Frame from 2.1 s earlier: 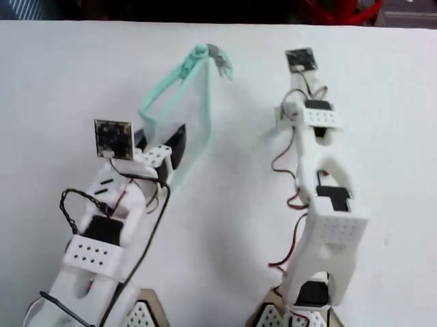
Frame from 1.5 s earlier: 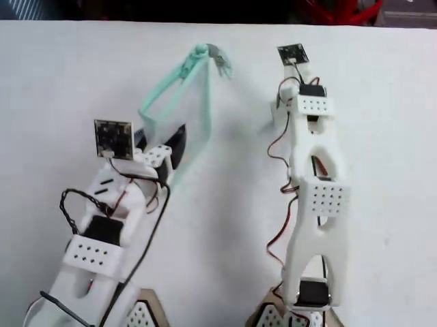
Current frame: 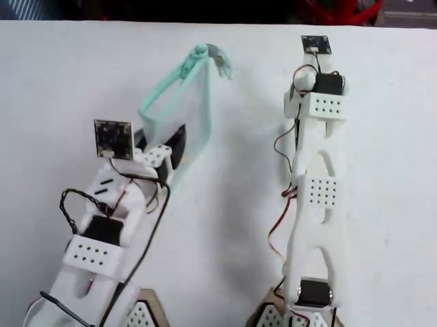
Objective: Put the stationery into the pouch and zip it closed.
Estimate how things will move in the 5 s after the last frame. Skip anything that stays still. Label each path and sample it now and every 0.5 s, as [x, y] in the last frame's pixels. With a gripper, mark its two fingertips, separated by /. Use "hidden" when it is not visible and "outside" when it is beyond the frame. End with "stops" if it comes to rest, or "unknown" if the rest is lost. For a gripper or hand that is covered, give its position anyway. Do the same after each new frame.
black pen with orange ends: [301, 141] [298, 143] [294, 146] [294, 152] [288, 163] [279, 156] [276, 153] [281, 146] [277, 130] [231, 114] [221, 81]
left gripper: [148, 126]/[185, 124] [152, 127]/[189, 126] [157, 128]/[192, 128] [159, 129]/[195, 129] stops
right gripper: [295, 112]/[302, 112] [292, 112]/[299, 112] [289, 113]/[296, 113] [288, 114]/[295, 114] [283, 121]/[290, 121] [273, 116]/[281, 115] [269, 119]/[278, 118] [278, 119]/[287, 117] [274, 112]/[285, 108] [196, 127]/[208, 116] [193, 78]/[208, 68]

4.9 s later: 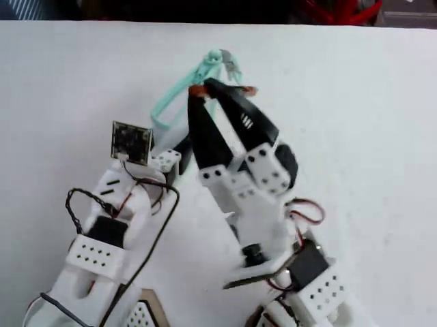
mesh pouch with mint-green zipper: [188, 119] [191, 123] [191, 123] [191, 123] [191, 122] [191, 122] [191, 122] [191, 123] [192, 124] [193, 127] [195, 131]
black pen with orange ends: [223, 91] [212, 45] [171, 42] hidden hidden hidden hidden hidden hidden hidden hidden
left gripper: [159, 129]/[195, 129] [163, 132]/[198, 134] [163, 132]/[198, 134] [163, 132]/[198, 134] [163, 132]/[198, 134] [163, 132]/[198, 134] [163, 132]/[198, 134] [163, 132]/[198, 135] [164, 132]/[199, 136] [169, 134]/[206, 140] [174, 135]/[212, 145]
right gripper: [193, 91]/[207, 80] [195, 25]/[214, 23] [150, 15]/[168, 15] [161, 45]/[181, 38] [173, 75]/[193, 61] [182, 99]/[204, 80] [186, 99]/[209, 86] [189, 99]/[213, 91] [194, 100]/[218, 95] [204, 106]/[221, 91] [214, 112]/[224, 88]

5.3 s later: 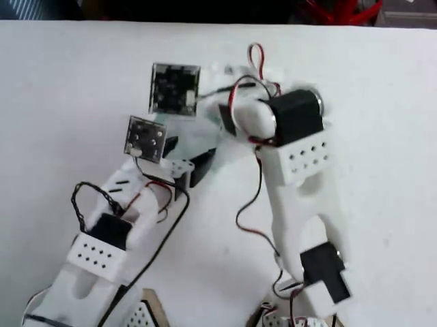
mesh pouch with mint-green zipper: [196, 133] [196, 159] [197, 186] [191, 187] [190, 179] [199, 160] [202, 157] [202, 162] [201, 168] stops
left gripper: [178, 136]/[216, 148] [176, 147]/[209, 168] [174, 157]/[202, 189] [193, 165]/[205, 182] [190, 159]/[206, 175] [186, 154]/[203, 156] [184, 154]/[200, 153] [185, 159]/[203, 160] [186, 165]/[208, 169] stops
right gripper: [221, 116]/[225, 86] [225, 143]/[229, 118] [229, 170]/[232, 150] [222, 167]/[223, 152] [221, 153]/[225, 134] [245, 127]/[260, 101] [244, 84]/[275, 59] [226, 90]/[256, 69] [205, 110]/[229, 93] [198, 110]/[225, 91] [192, 112]/[222, 91]

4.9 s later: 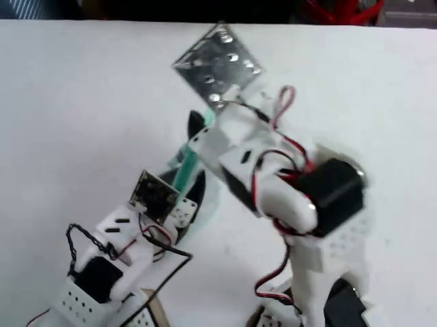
right gripper: [192, 110]/[222, 89] [194, 119]/[220, 99] [196, 127]/[219, 109] [237, 114]/[257, 99] [202, 121]/[225, 101] [184, 134]/[208, 115] [193, 130]/[212, 115] [202, 126]/[217, 115] [211, 121]/[222, 114] [225, 113]/[235, 107] [206, 112]/[230, 102]

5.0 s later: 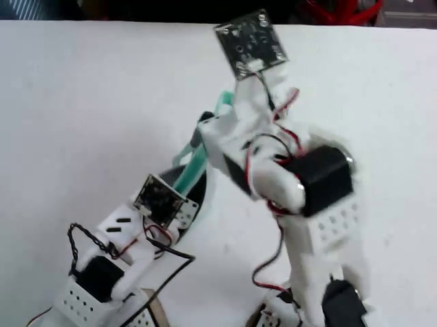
mesh pouch with mint-green zipper: [201, 165] [198, 164] [199, 165] [200, 165] [199, 165] [199, 165] [198, 163] [197, 157] [197, 152] [198, 150] [203, 155]
left gripper: [191, 165]/[206, 168] [188, 164]/[203, 167] [190, 165]/[204, 167] [190, 165]/[205, 168] [190, 165]/[205, 168] [190, 164]/[204, 168] [190, 163]/[203, 165] [187, 162]/[203, 164] [185, 160]/[202, 162] [183, 160]/[201, 162] [177, 156]/[203, 165]
right gripper: [206, 112]/[230, 102] [210, 116]/[227, 107] [214, 116]/[229, 108] [210, 116]/[225, 108] [199, 118]/[214, 109] [195, 121]/[206, 114] [193, 116]/[201, 112] [196, 102]/[204, 98] [199, 90]/[206, 86] [203, 81]/[210, 77] [215, 86]/[222, 82]

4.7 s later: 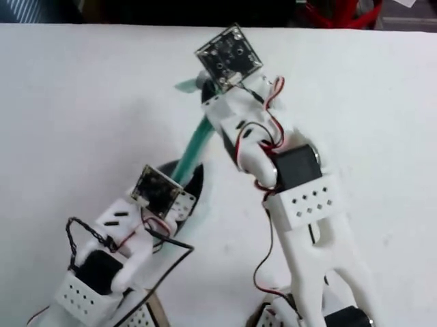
mesh pouch with mint-green zipper: [199, 150] [206, 158] [186, 172] [193, 176] [192, 169] [196, 174] [198, 177] [199, 171] [204, 160] [212, 151] [220, 141]
left gripper: [184, 160]/[202, 163] [173, 153]/[203, 166] [180, 161]/[190, 165] [188, 167]/[197, 171] [184, 168]/[193, 173] [184, 175]/[192, 180] [184, 178]/[193, 184] [184, 167]/[192, 172] [202, 150]/[210, 155] [233, 134]/[239, 140] [264, 118]/[269, 125]
right gripper: [206, 80]/[214, 76] [221, 89]/[228, 86] [191, 106]/[199, 102] [203, 110]/[210, 106] [203, 98]/[210, 94] [246, 84]/[255, 80] [274, 79]/[284, 75] [295, 110]/[306, 110] [309, 132]/[319, 134] [312, 136]/[321, 137] [315, 139]/[323, 140]

